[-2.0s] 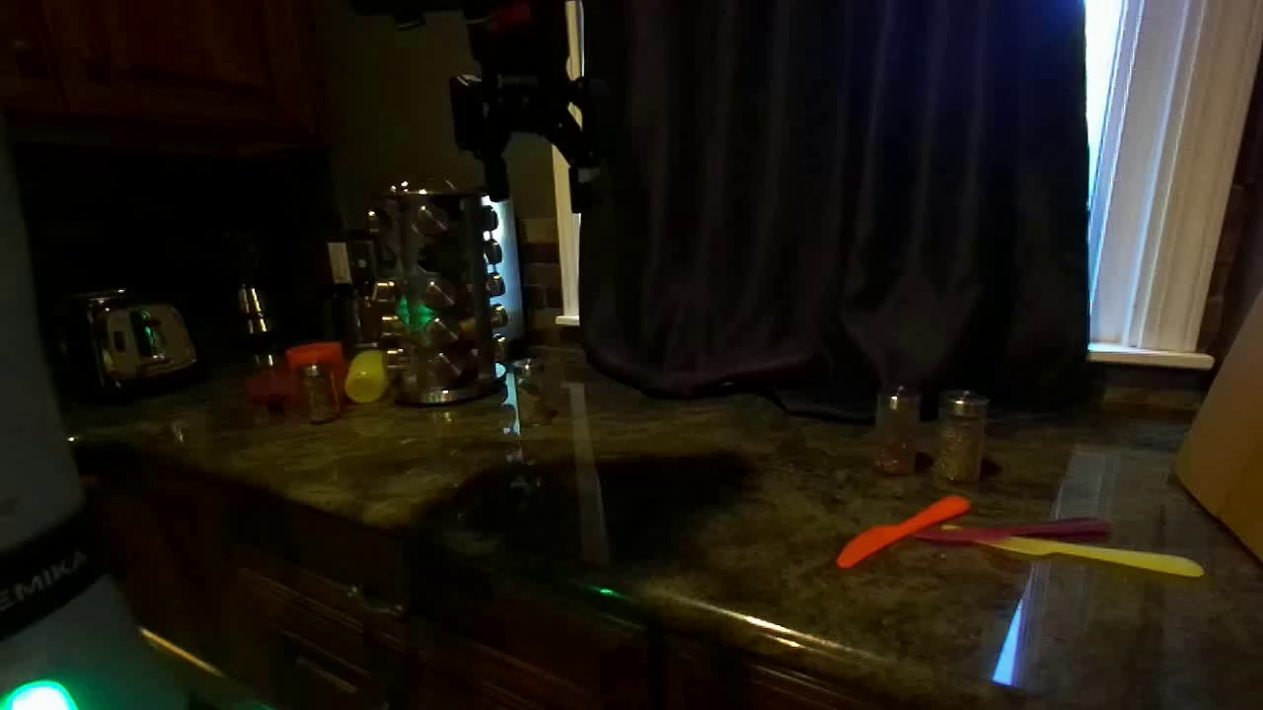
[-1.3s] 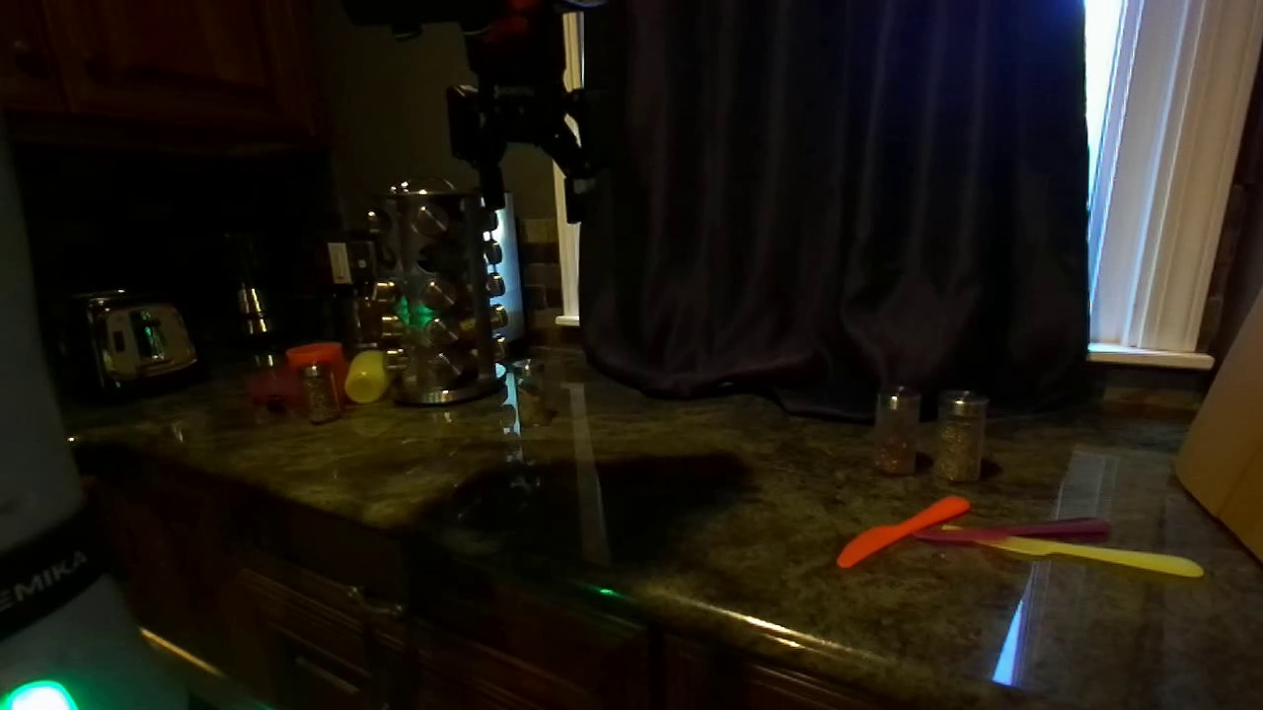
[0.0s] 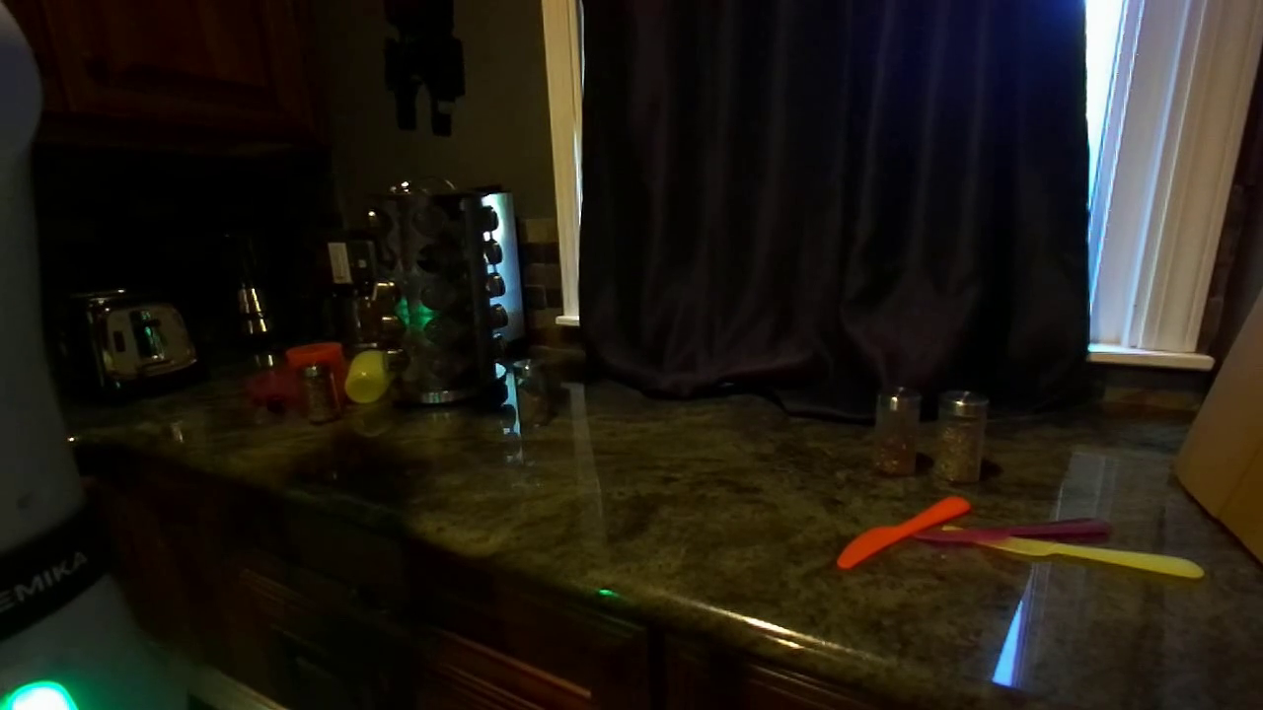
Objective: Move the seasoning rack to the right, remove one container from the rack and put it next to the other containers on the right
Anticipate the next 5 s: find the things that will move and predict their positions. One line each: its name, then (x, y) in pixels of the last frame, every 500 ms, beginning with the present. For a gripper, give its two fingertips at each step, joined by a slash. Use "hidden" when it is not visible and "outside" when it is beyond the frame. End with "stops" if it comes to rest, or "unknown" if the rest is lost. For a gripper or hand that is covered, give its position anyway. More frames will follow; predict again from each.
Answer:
metal seasoning rack: (438, 296) (438, 296) (438, 296) (438, 296) (438, 296) (438, 296) (439, 295) (440, 294) (443, 292) (452, 290) (464, 290)
gripper: (443, 134)/(410, 131) (439, 137)/(406, 130) (436, 139)/(401, 134) (419, 153)/(384, 151) (443, 170)/(412, 165) (444, 186)/(424, 184) (433, 184)/(429, 183) (432, 183)/(431, 183) (438, 183)/(439, 183) (463, 180)/(465, 180) (478, 178)/(481, 178)

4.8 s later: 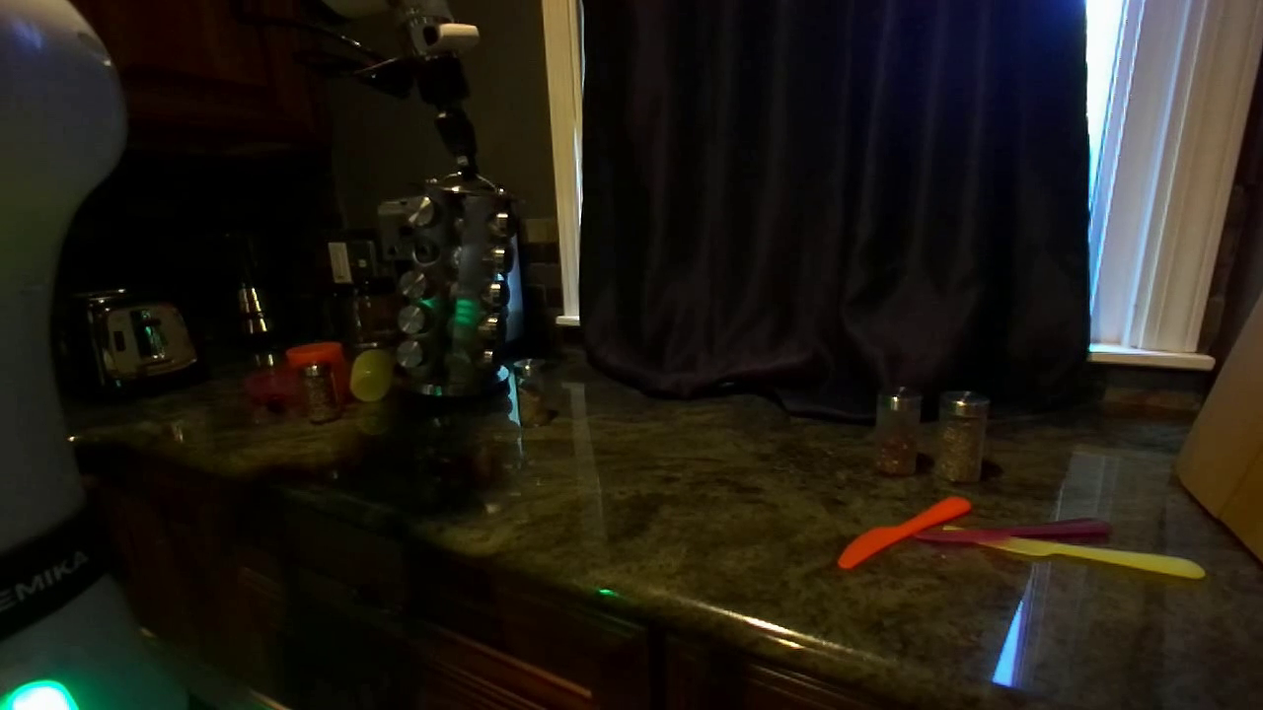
metal seasoning rack: (458, 290) (474, 290) (487, 290) stops
glass jar of tan seasoning: (489, 223) (503, 221) stops
gripper: (474, 179)/(476, 179) (485, 177)/(488, 177) (500, 177)/(503, 177) (500, 177)/(503, 177) (489, 138)/(498, 137) (493, 90)/(515, 85) (516, 98)/(542, 89) (510, 115)/(534, 104) (522, 143)/(556, 141) (499, 145)/(539, 157) (483, 138)/(522, 153)

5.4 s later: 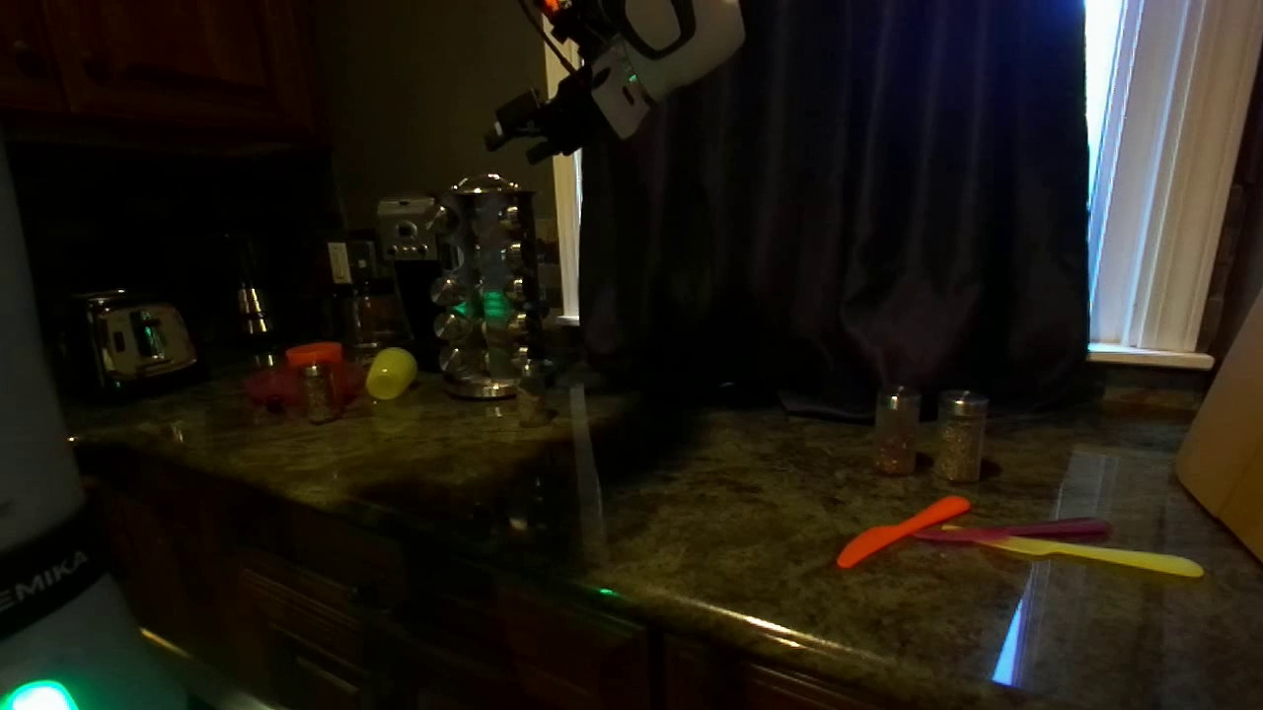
gripper: (487, 148)/(525, 161) (502, 191)/(536, 198) (500, 212)/(533, 215) (500, 219)/(530, 220) stops

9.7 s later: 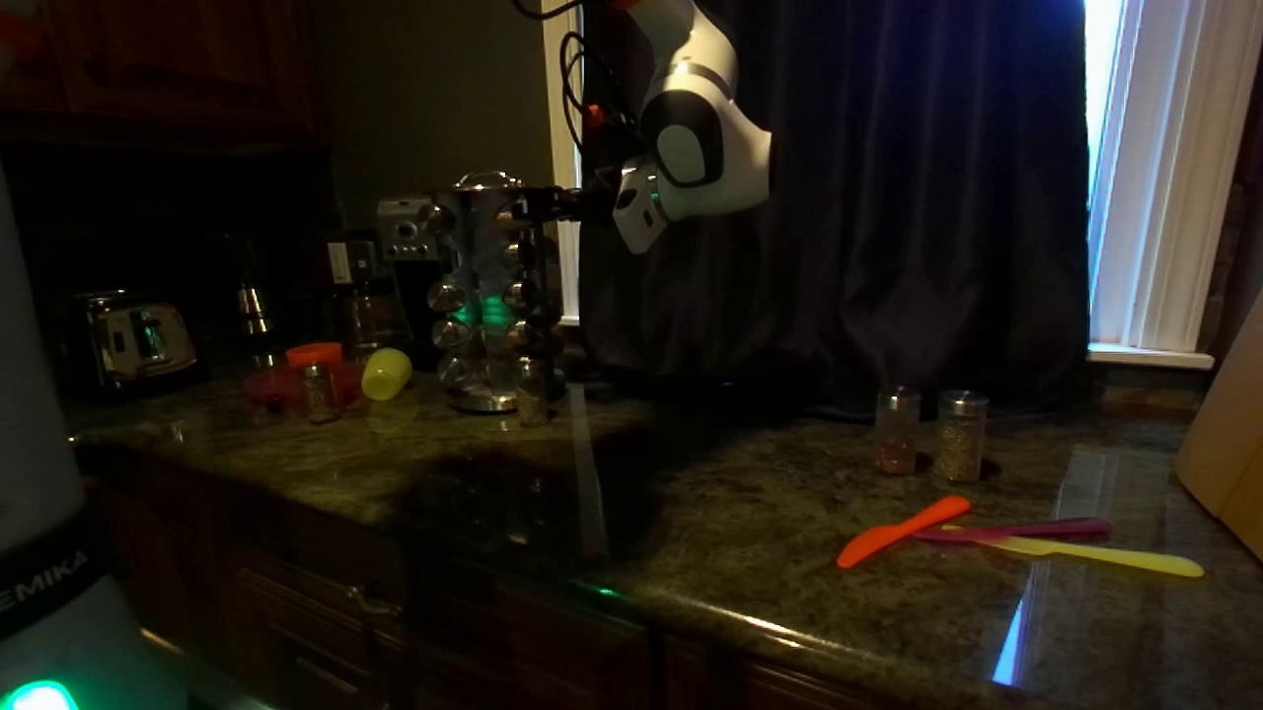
glass jar of tan seasoning: (513, 213) (519, 211) (520, 211) (525, 211) (532, 211) (534, 211) (537, 210) (544, 206) (560, 208) (602, 224) (644, 240)
gripper: (512, 215)/(532, 218) (518, 216)/(537, 218) (520, 215)/(540, 218) (524, 215)/(544, 217) (536, 216)/(557, 216) (533, 216)/(553, 216) (538, 216)/(559, 217) (550, 212)/(571, 212) (560, 186)/(580, 189) (588, 189)/(608, 195) (649, 218)/(663, 222)

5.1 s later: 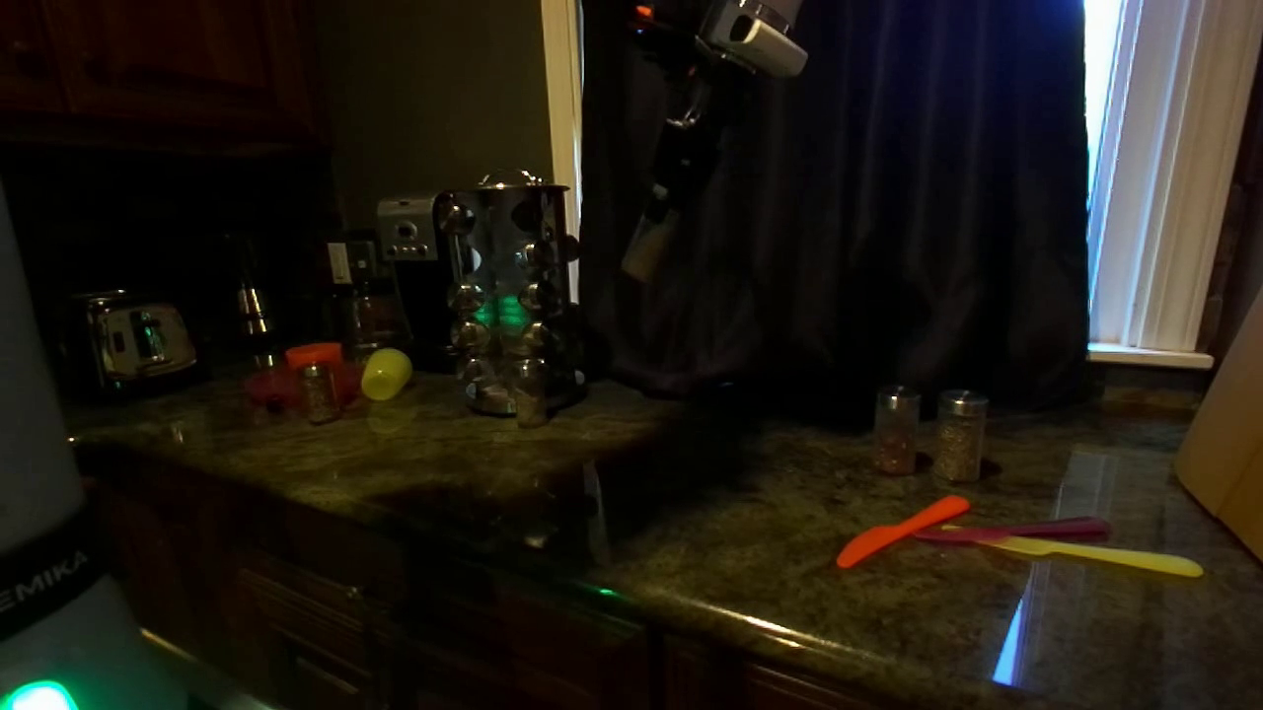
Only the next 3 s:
glass jar of tan seasoning: (649, 243) (675, 249) (763, 303) (816, 360) (833, 387) (845, 413) (851, 426)
gripper: (655, 220)/(668, 223) (664, 220)/(675, 221) (777, 292)/(785, 283) (815, 344)/(824, 334) (832, 368)/(840, 357) (845, 394)/(854, 382) (849, 407)/(860, 395)

